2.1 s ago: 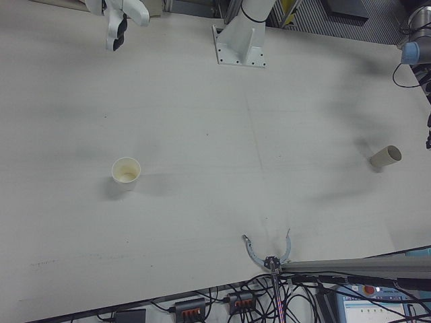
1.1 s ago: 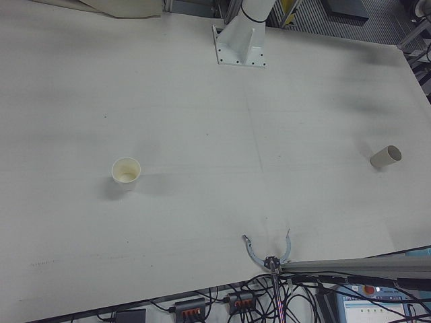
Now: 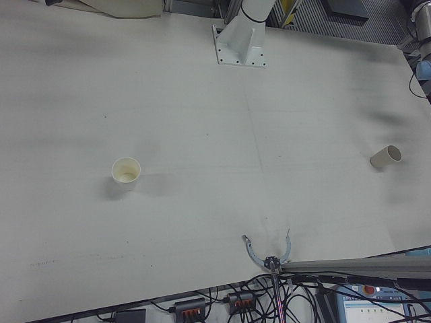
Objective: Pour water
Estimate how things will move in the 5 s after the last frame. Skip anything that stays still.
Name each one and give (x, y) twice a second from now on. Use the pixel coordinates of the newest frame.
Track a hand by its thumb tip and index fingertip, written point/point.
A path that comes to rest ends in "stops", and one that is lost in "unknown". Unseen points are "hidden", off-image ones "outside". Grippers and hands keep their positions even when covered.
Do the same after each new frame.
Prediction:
left robot hand: outside outside outside outside outside outside (182, 0)/(155, 22) (181, 0)/(154, 25) (180, 0)/(153, 27) (180, 0)/(152, 27) (179, 7)/(150, 38)
right robot hand: outside (409, 129)/(430, 168) (404, 130)/(426, 169) (396, 133)/(416, 172) (387, 135)/(407, 174) (380, 137)/(399, 176) (376, 139)/(393, 178) (373, 139)/(387, 178) (372, 138)/(382, 174) (373, 138)/(379, 166) (377, 139)/(380, 161)

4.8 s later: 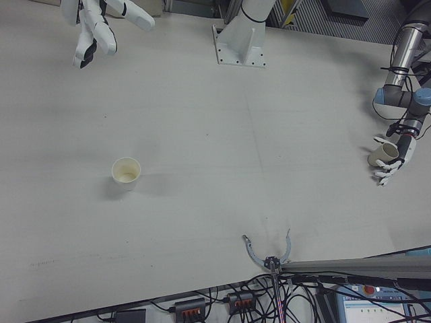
beige paper cup: (383, 155) (391, 153) (399, 151) (405, 149) stops
left robot hand: (180, 0)/(152, 27) (179, 15)/(148, 52) (178, 30)/(143, 77) (168, 54)/(130, 108) (144, 92)/(101, 148) (127, 123)/(81, 181) (132, 134)/(92, 187) (138, 144)/(103, 194) (144, 154)/(114, 200) (147, 162)/(126, 198) (147, 162)/(133, 192)
right robot hand: (374, 138)/(376, 161) (381, 139)/(384, 160) (389, 141)/(392, 158) (394, 142)/(397, 157) stops

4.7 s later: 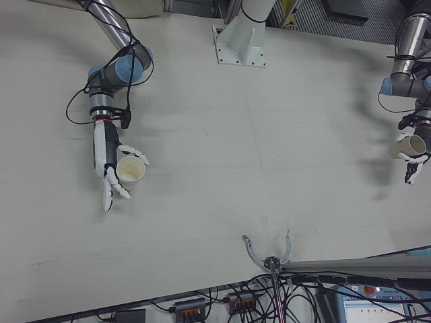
white paper cup: (131, 172) (131, 171) (132, 170) (140, 164) (148, 158) (160, 147) (182, 134) (231, 110) (274, 90) stops
beige paper cup: (407, 147) (407, 147) (406, 147) (404, 145) (394, 142) (350, 134) (313, 127) (297, 122) (282, 117) (278, 115) (274, 113)
left robot hand: (148, 165)/(130, 197) (146, 161)/(135, 189) (145, 158)/(140, 182) (153, 152)/(148, 178) (162, 146)/(158, 172) (169, 132)/(172, 161) (189, 117)/(197, 146) (243, 97)/(251, 122) (289, 79)/(299, 101) (288, 77)/(298, 96) (286, 74)/(297, 90)
right robot hand: (396, 140)/(399, 155) (396, 140)/(398, 155) (395, 140)/(398, 155) (392, 138)/(395, 152) (382, 134)/(384, 148) (340, 125)/(338, 139) (305, 118)/(300, 131) (288, 112)/(284, 127) (274, 107)/(269, 122) (272, 105)/(268, 120) (269, 103)/(266, 117)

